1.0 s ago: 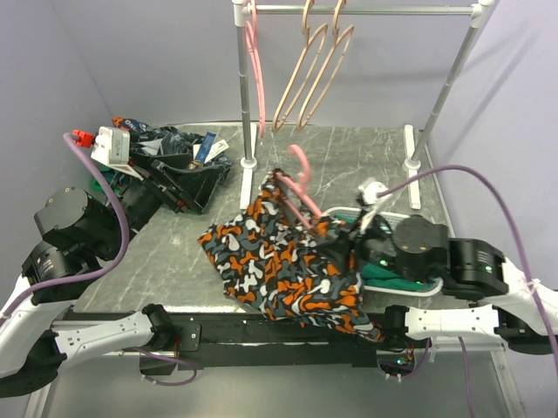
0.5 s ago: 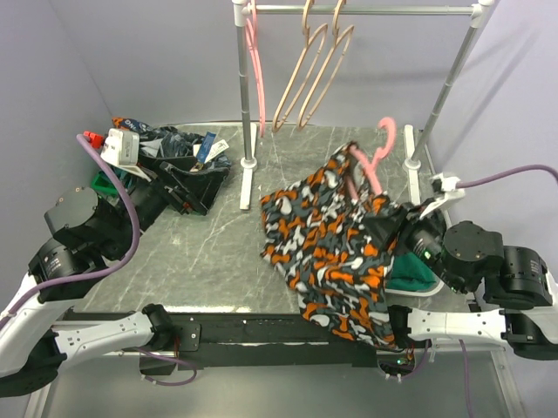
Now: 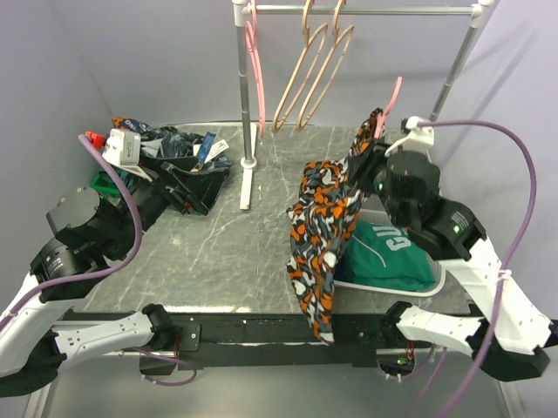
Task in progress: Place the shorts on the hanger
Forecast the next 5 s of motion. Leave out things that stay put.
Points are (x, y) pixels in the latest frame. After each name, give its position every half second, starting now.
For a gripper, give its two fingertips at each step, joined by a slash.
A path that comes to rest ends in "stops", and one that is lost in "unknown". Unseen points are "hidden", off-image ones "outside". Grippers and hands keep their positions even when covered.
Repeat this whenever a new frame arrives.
orange camouflage shorts: (328, 219) (343, 183) (352, 171) (364, 155) (361, 154) (366, 149) (373, 144) (376, 144) (382, 142) (384, 141) (386, 137)
pink plastic hanger: (380, 127) (412, 87) (415, 73) (424, 56) (413, 51) (417, 48) (425, 45) stops
robot's left gripper: (200, 158)/(230, 168) (201, 159)/(231, 169) (223, 191)/(251, 203) (237, 205)/(264, 218) (238, 205)/(265, 220) (239, 205)/(266, 221) (243, 203)/(270, 220) (247, 205)/(273, 221) (250, 206)/(276, 222) (252, 208)/(278, 223) (251, 214)/(277, 227)
robot's right gripper: (352, 158)/(367, 161) (376, 114)/(390, 121) (382, 105)/(395, 110) (390, 101)/(405, 104) (385, 90)/(399, 92) (388, 87)/(402, 89) (398, 80)/(412, 83) (399, 86)/(412, 89) (402, 96)/(426, 107) (369, 188)/(387, 197) (342, 204)/(350, 209)

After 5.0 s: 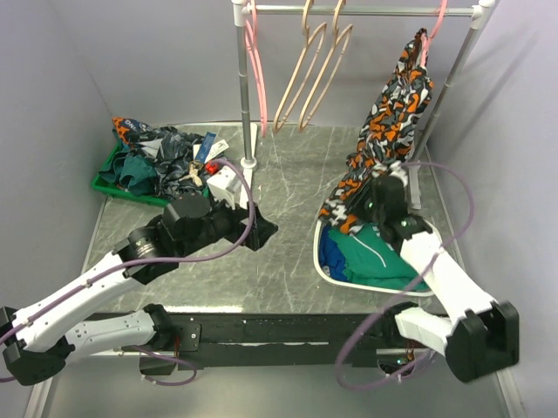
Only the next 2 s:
orange camouflage shorts: (386, 137) (388, 130) (394, 119) (395, 118) (394, 112)
robot's right gripper: (346, 201)/(353, 205) (369, 184)/(377, 190) (382, 193)/(391, 200) (388, 196)/(398, 205) (370, 198)/(384, 208)

